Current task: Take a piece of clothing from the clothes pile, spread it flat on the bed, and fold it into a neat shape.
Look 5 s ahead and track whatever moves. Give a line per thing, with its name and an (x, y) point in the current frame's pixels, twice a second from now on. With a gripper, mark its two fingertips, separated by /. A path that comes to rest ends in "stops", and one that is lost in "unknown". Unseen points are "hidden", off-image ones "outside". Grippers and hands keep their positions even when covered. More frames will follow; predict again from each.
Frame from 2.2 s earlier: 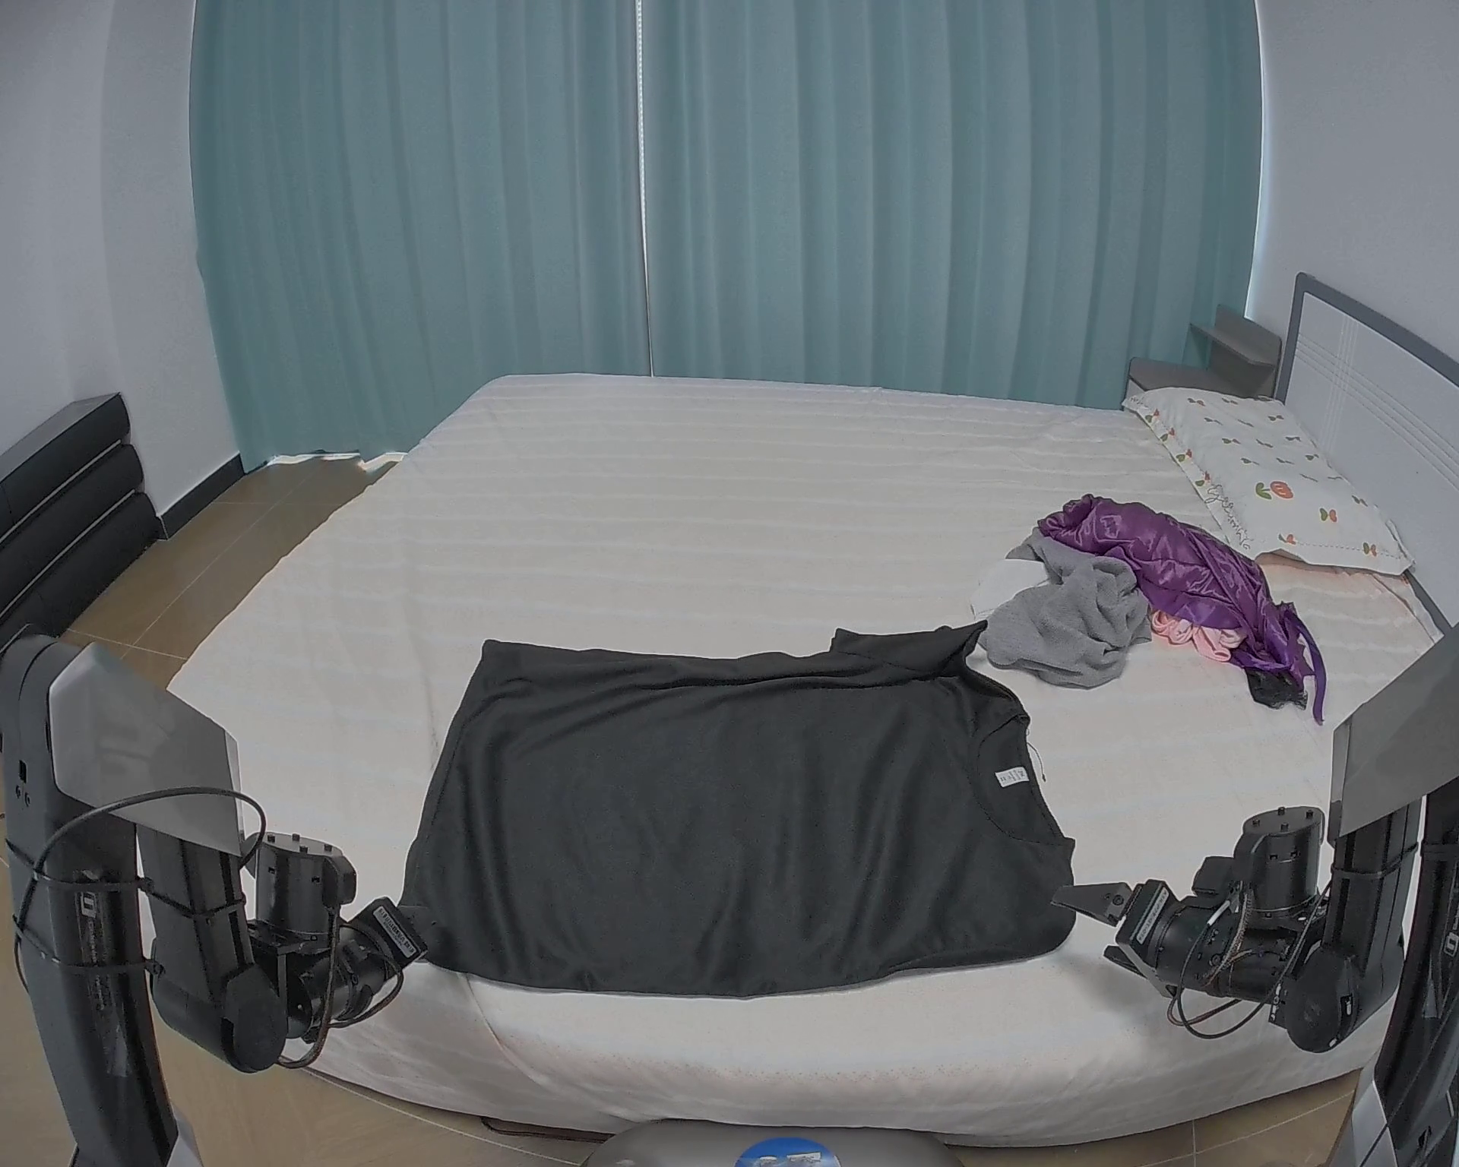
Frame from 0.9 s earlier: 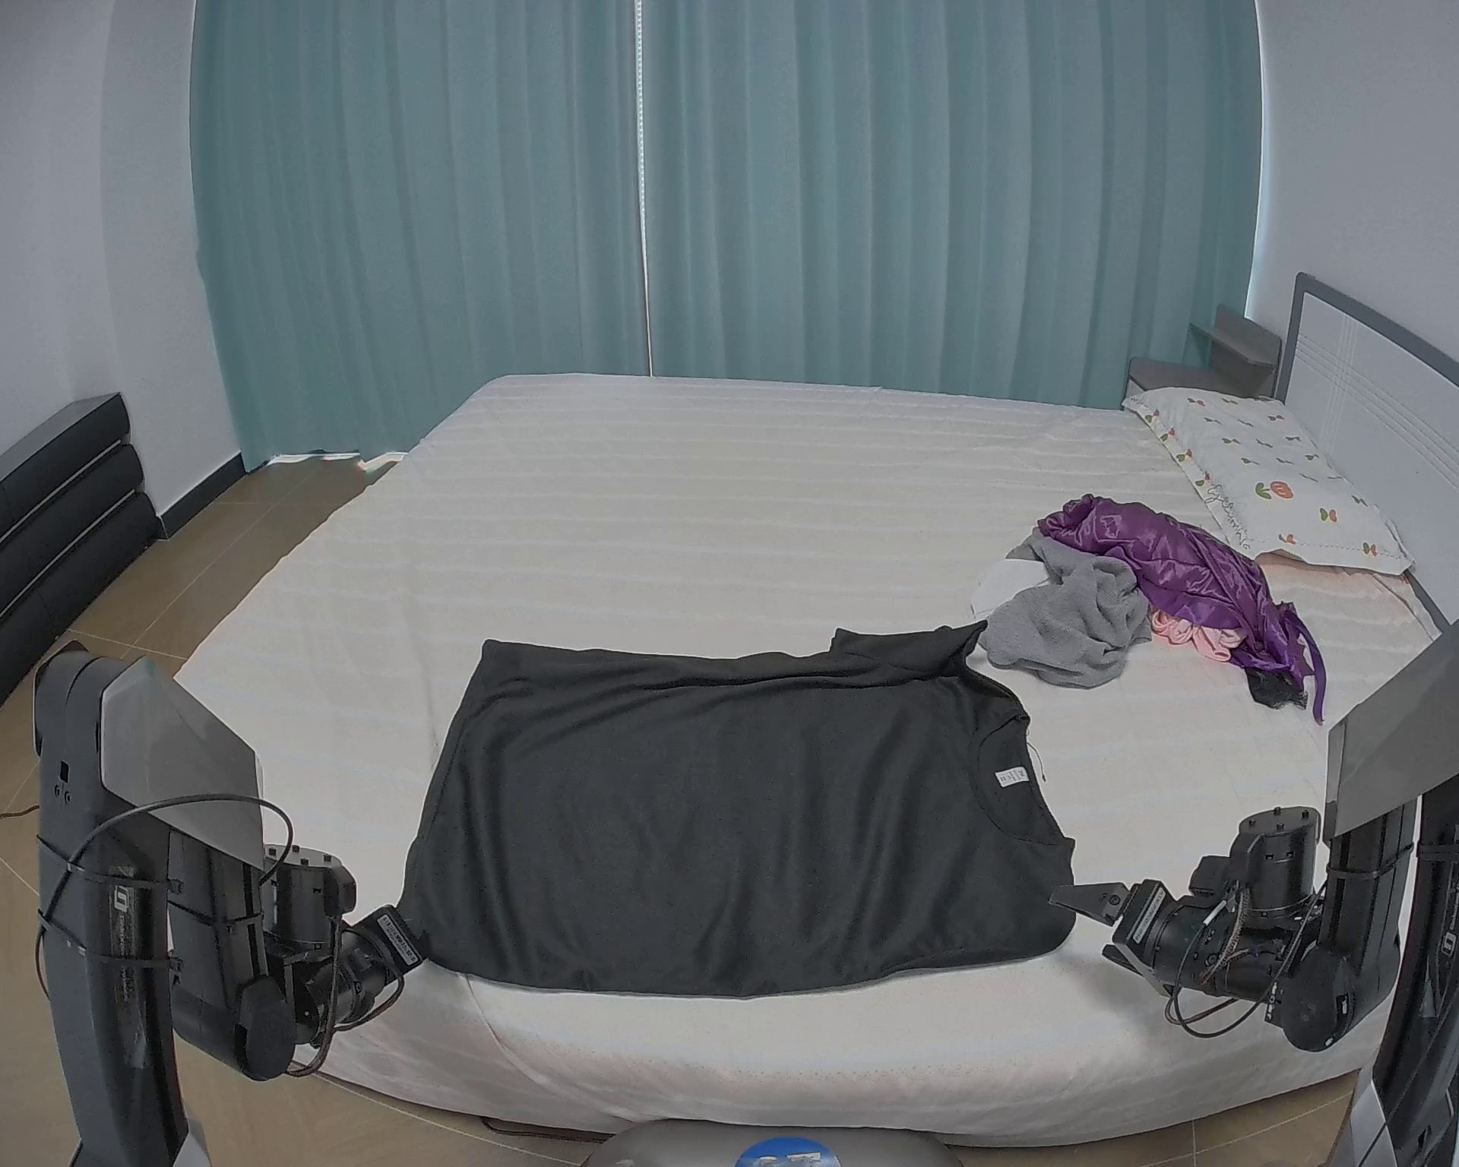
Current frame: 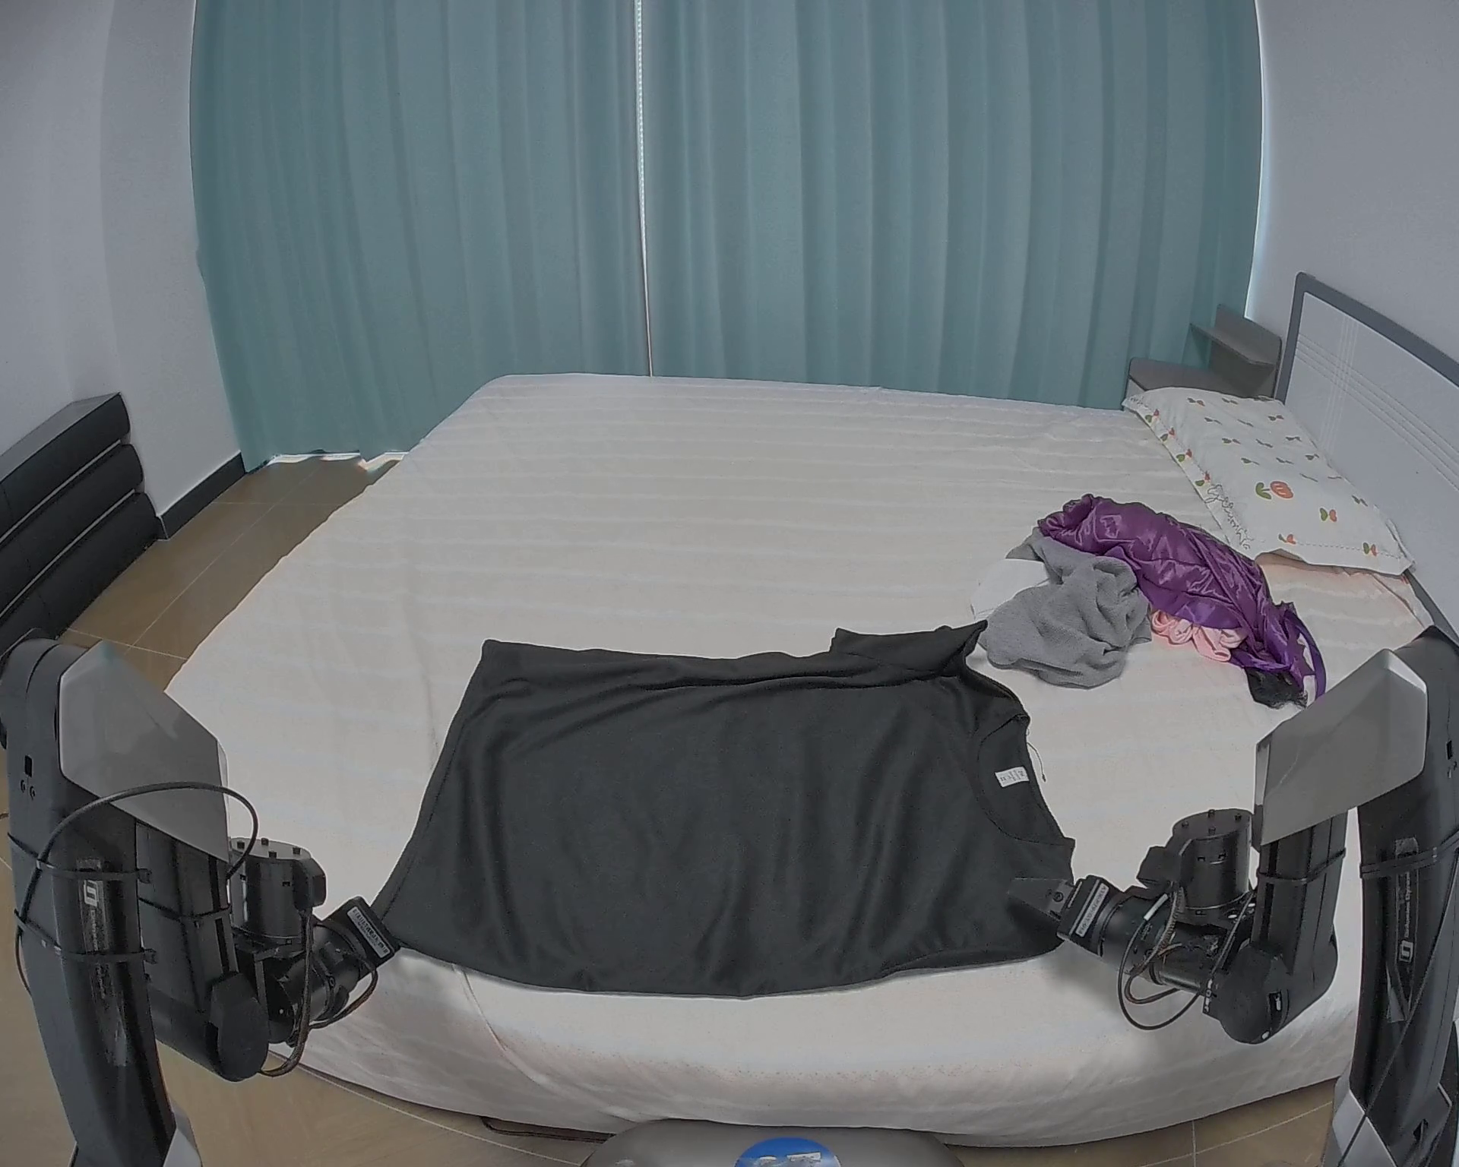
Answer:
black T-shirt: (741, 818) (735, 804) (728, 789) (721, 779) (718, 775) (718, 775) (718, 775) (731, 788) (743, 807) (744, 819) (741, 830)
robot's right gripper: (1017, 887)/(1079, 927) (1024, 851)/(1028, 853) (998, 729)/(1002, 732) (982, 697)/(992, 705) (969, 723)/(1030, 774) (940, 822)/(1011, 856) (968, 836)/(973, 838) (1029, 863)/(1033, 865) (1097, 921)/(1101, 923) (1106, 971)/(1110, 973) (1071, 989)/(1103, 999)

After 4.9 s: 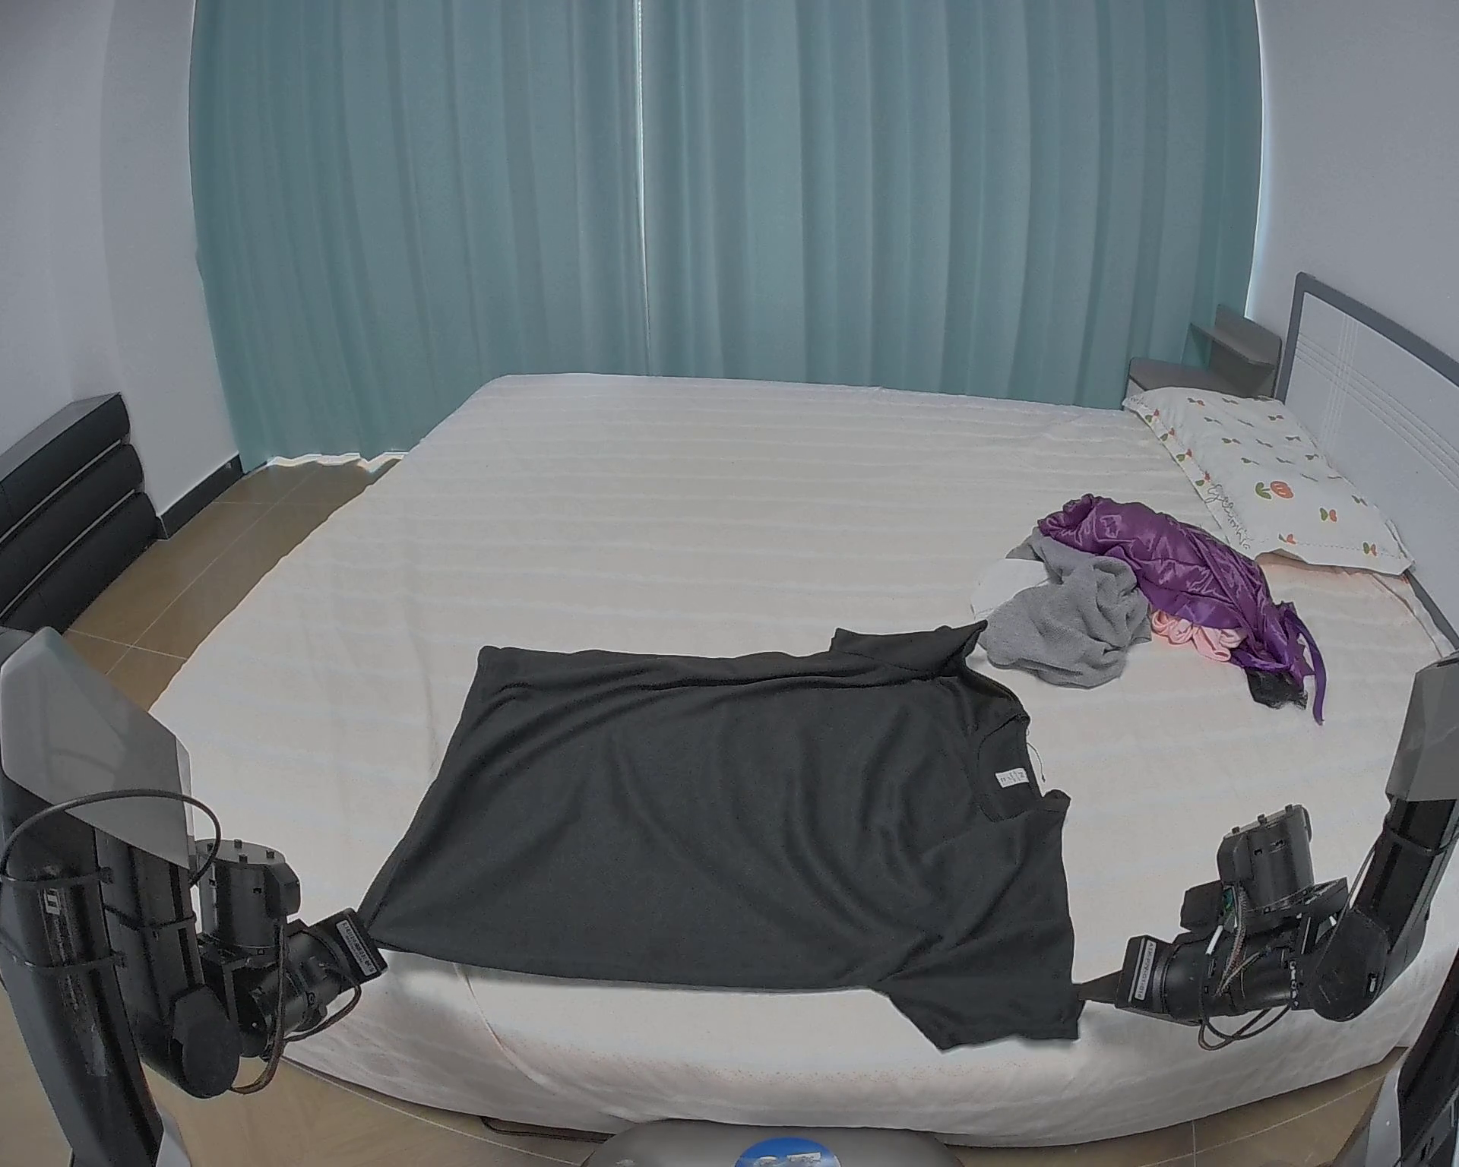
black T-shirt: (741, 830) (741, 832) (741, 832) (743, 833) (745, 835) (743, 838) (741, 839) (748, 849) (760, 865) (773, 881) (775, 884)
robot's left gripper: (352, 934)/(357, 932) (352, 939)/(356, 937) (352, 950)/(356, 949) (350, 953)/(355, 952) (333, 956)/(338, 954) (335, 964)/(341, 962) (299, 959)/(384, 930) (302, 923)/(377, 877) (308, 919)/(380, 870) (338, 880)/(408, 826) (388, 778)/(453, 721)
robot's right gripper: (1086, 990)/(1096, 993) (1032, 942)/(1106, 969) (1040, 932)/(1078, 943) (1089, 956)/(1094, 957) (1116, 958)/(1121, 960) (1096, 969)/(1111, 973) (1063, 919)/(1129, 958) (1071, 915)/(1129, 962) (1072, 910)/(1129, 958) (1068, 909)/(1126, 956) (1067, 896)/(1120, 948)

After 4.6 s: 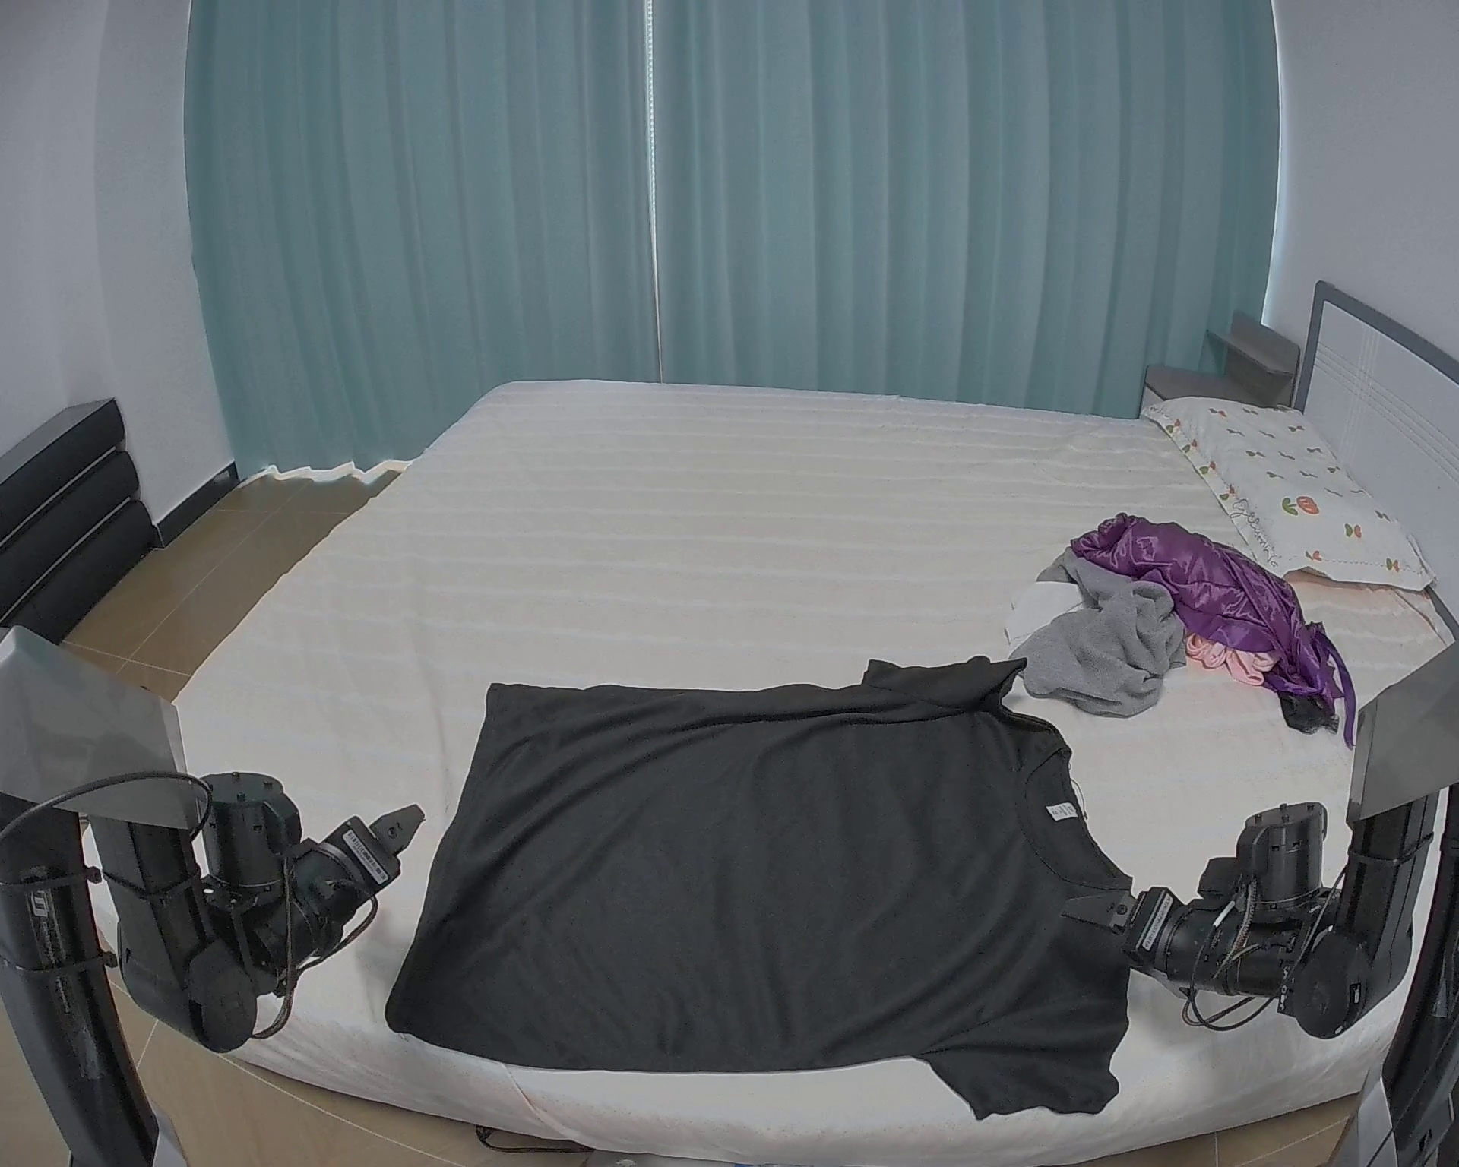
robot's left gripper: (347, 866)/(415, 811) (402, 755)/(466, 698) (460, 667)/(520, 611) (478, 695)/(535, 642) (481, 701)/(537, 650) (492, 676)/(497, 673) (474, 647)/(477, 644) (469, 647)/(472, 644) (471, 650)/(474, 647) (473, 659)/(476, 656) (475, 666)/(477, 663)
robot's right gripper: (1068, 910)/(1125, 957) (1067, 891)/(1118, 944) (1061, 890)/(1107, 948) (1055, 903)/(1102, 961) (1054, 907)/(1102, 965) (1054, 907)/(1102, 965) (1053, 908)/(1101, 965) (1055, 889)/(1102, 946) (1002, 775)/(1060, 826) (897, 709)/(967, 757) (896, 704)/(967, 749)

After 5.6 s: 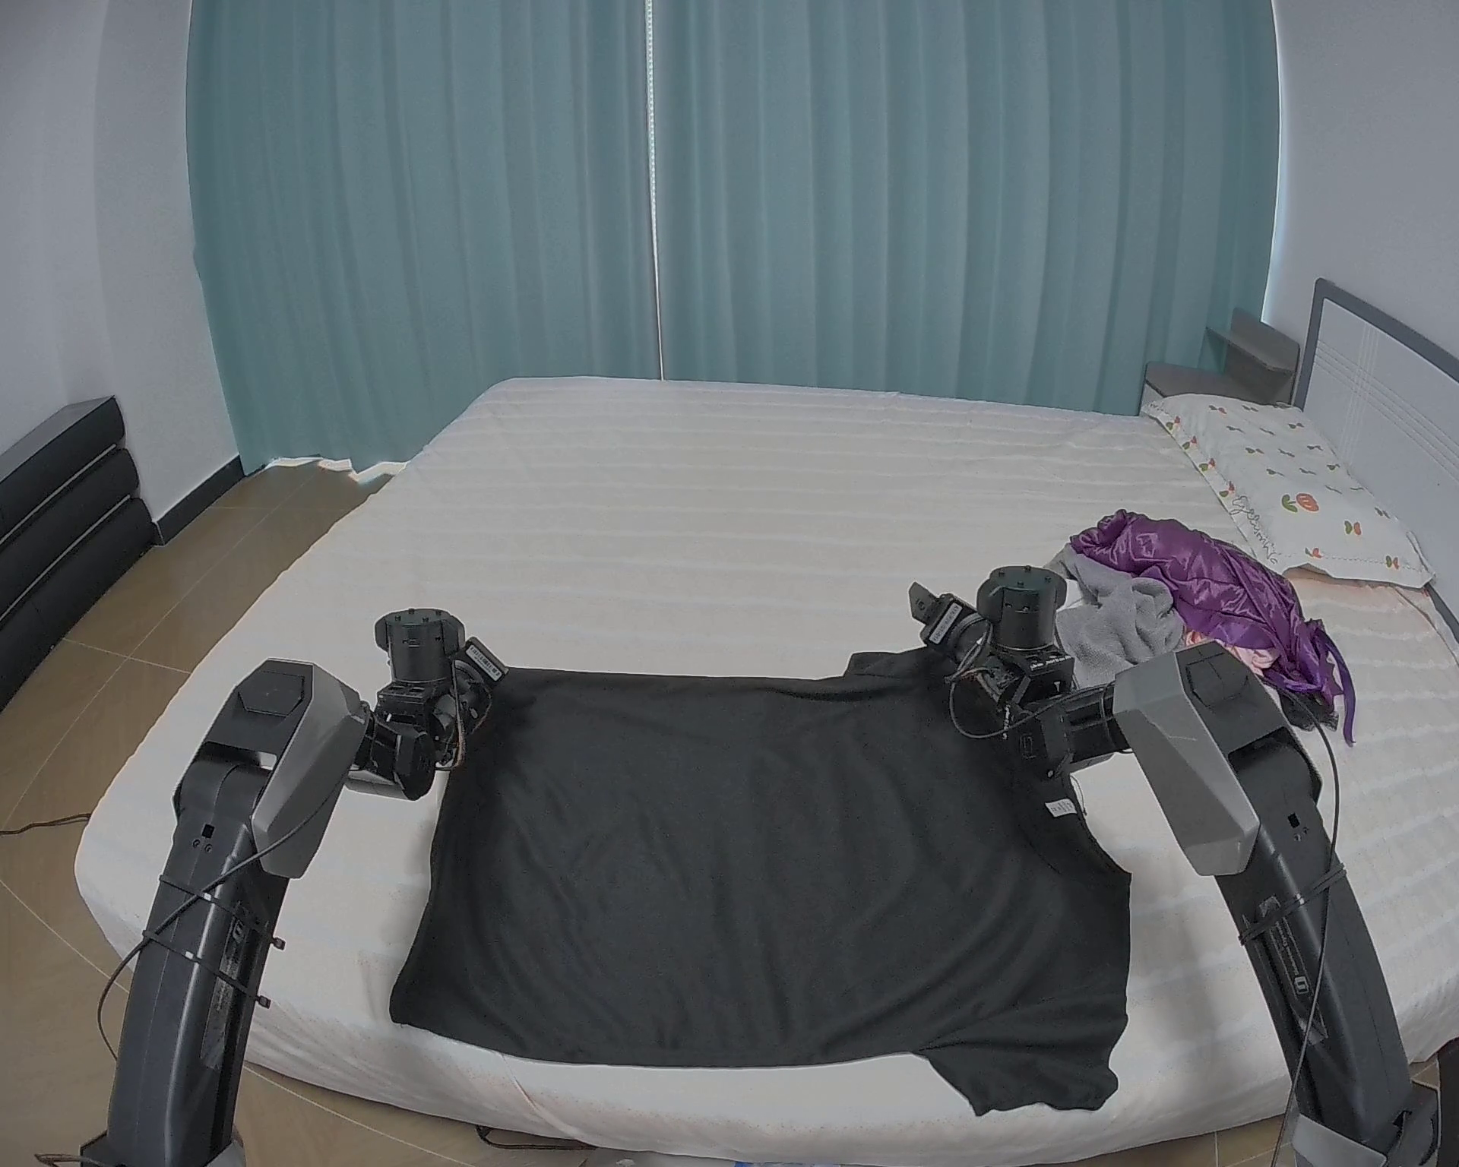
robot's left gripper: (475, 667)/(477, 663) (475, 666)/(477, 663) (475, 665)/(477, 662) (475, 664)/(477, 660) (468, 636)/(471, 633) (457, 616)/(460, 613) (464, 631)/(467, 628) (454, 661)/(493, 623) (440, 679)/(492, 626) (406, 737)/(463, 679) (392, 854)/(458, 792)
robot's right gripper: (927, 590)/(995, 632) (969, 602)/(1036, 638) (967, 648)/(1037, 678) (1002, 666)/(1014, 671) (1030, 639)/(1034, 640) (1026, 641)/(1030, 643) (1031, 641)/(1034, 643) (993, 635)/(1058, 668) (1011, 679)/(1077, 715) (1048, 751)/(1113, 797) (1062, 852)/(1117, 905)

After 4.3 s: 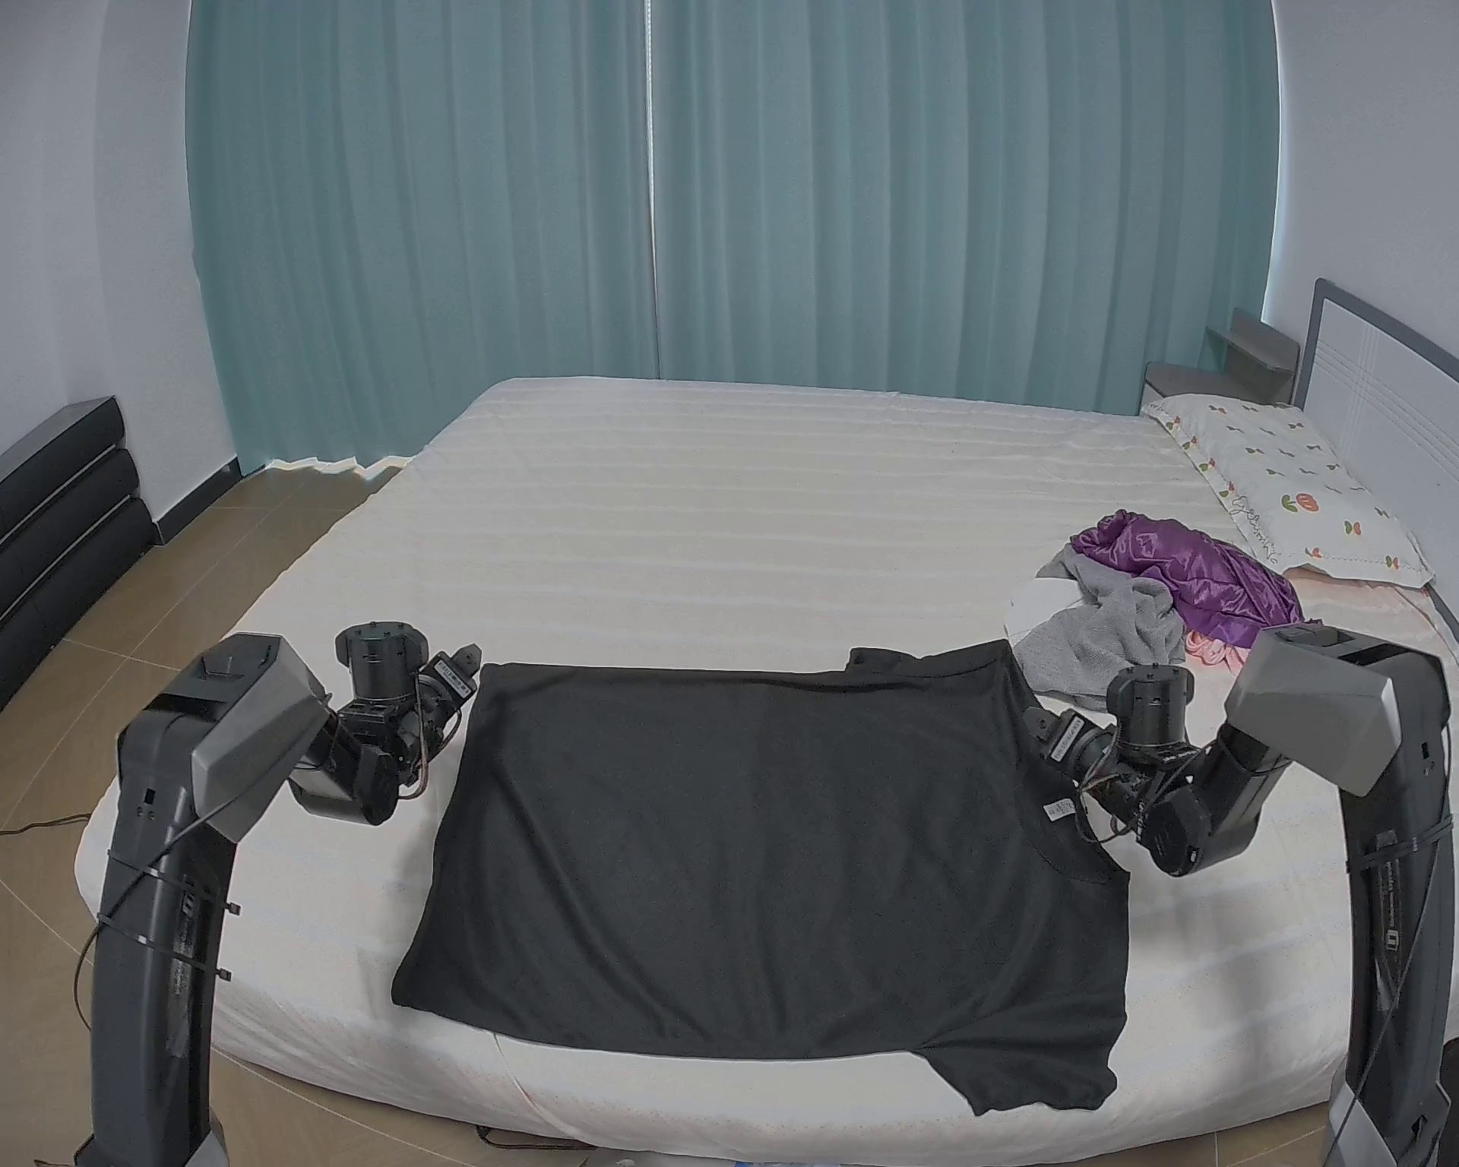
black T-shirt: (770, 868) (770, 853) (770, 838) (770, 823) (762, 824) (753, 825) (750, 825) (747, 825) (745, 825) stops
robot's left gripper: (421, 707)/(475, 651) (394, 803)/(458, 743) (402, 896)/(467, 832) (416, 908)/(478, 839) (411, 926)/(474, 859) (373, 965)/(442, 911) (368, 957)/(438, 911) (382, 950)/(386, 948) stops
robot's right gripper: (1033, 717)/(1099, 759) (1056, 814)/(1117, 864) (1064, 906)/(1118, 959) (1063, 918)/(1117, 970) (1060, 920)/(1115, 972) (1058, 924)/(1114, 975) (1054, 929)/(1110, 979) (1053, 932)/(1110, 982) (1028, 941)/(1091, 982) (1034, 929)/(1068, 947) (1056, 855)/(1060, 858)

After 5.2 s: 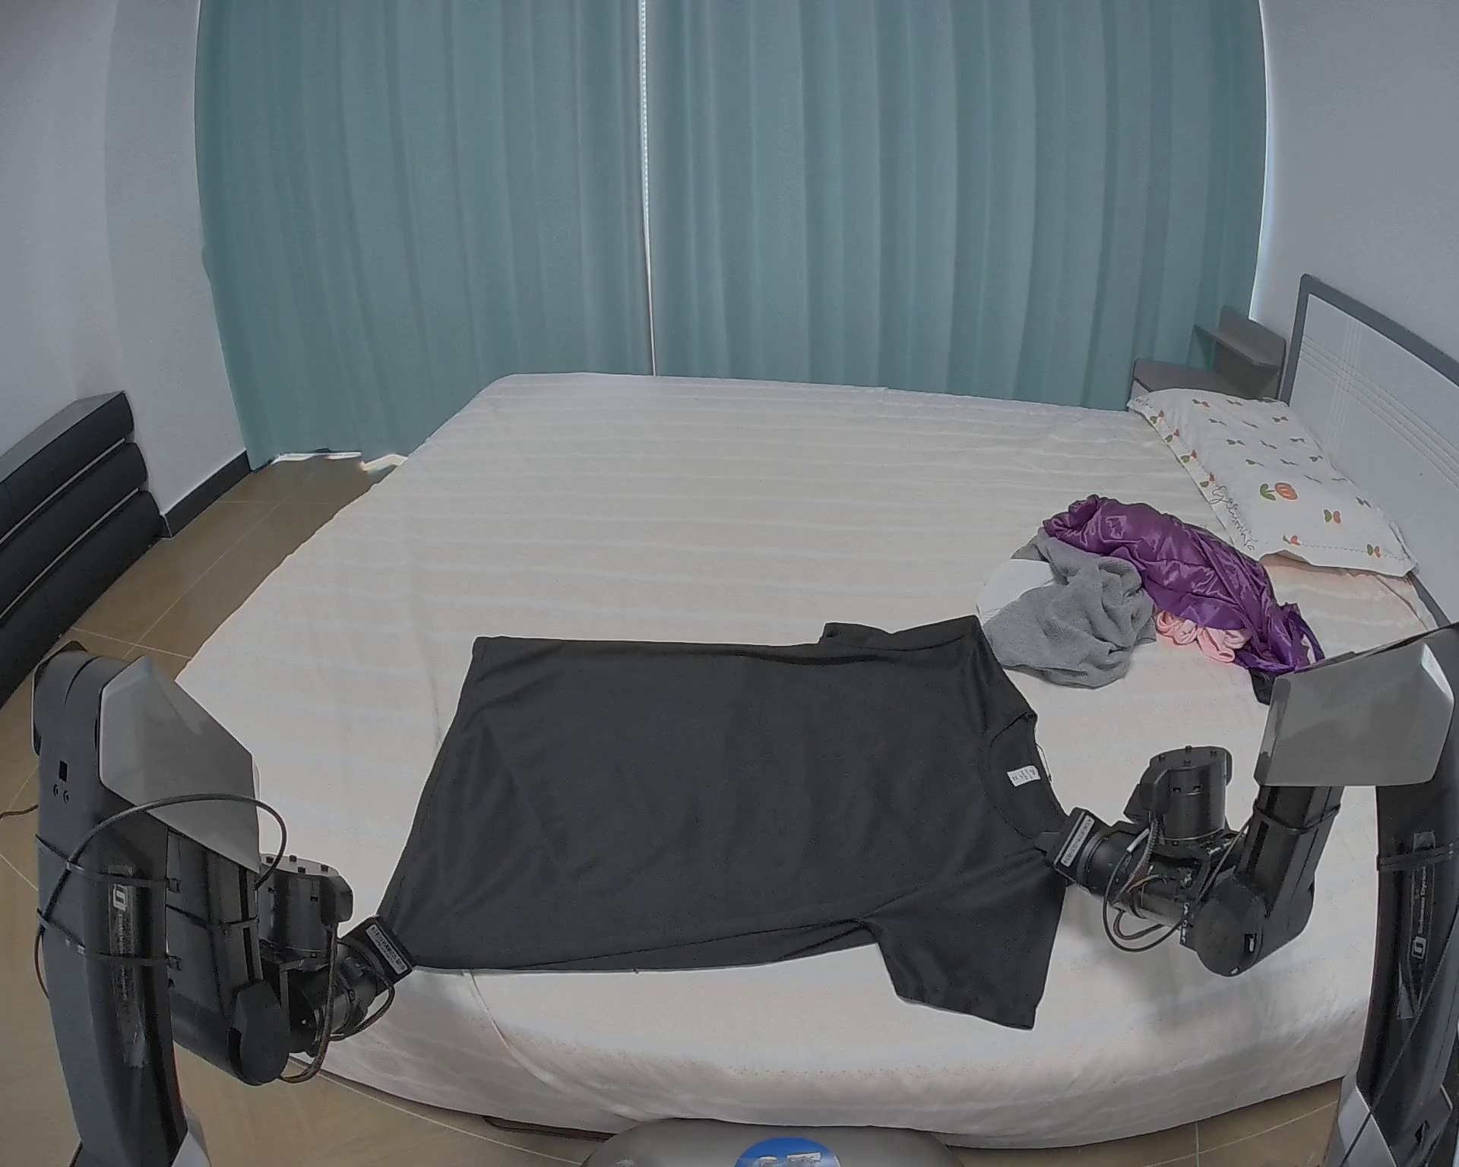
black T-shirt: (739, 809) (739, 809) (739, 809) (739, 811) (741, 815) (741, 823) (741, 832) (738, 850) (735, 867) stops
robot's left gripper: (381, 951)/(385, 948) (382, 951)/(386, 948) (381, 952)/(385, 949) (382, 951)/(386, 949) (372, 953)/(376, 950) (355, 967)/(360, 966) (342, 966)/(347, 964) (332, 992)/(337, 992) (342, 1003)/(347, 1003) (351, 1007)/(356, 1006) (352, 1013)/(357, 1012)
robot's right gripper: (1044, 841)/(1048, 844) (1016, 817)/(1080, 857) (997, 905)/(1066, 928) (1026, 921)/(1038, 924) (1077, 949)/(1081, 950) (1101, 998)/(1105, 999) (1124, 995)/(1128, 996) (1136, 1025)/(1140, 1025) (1092, 1018)/(1129, 1018) (1045, 952)/(1116, 967) (1074, 936)/(1077, 937)

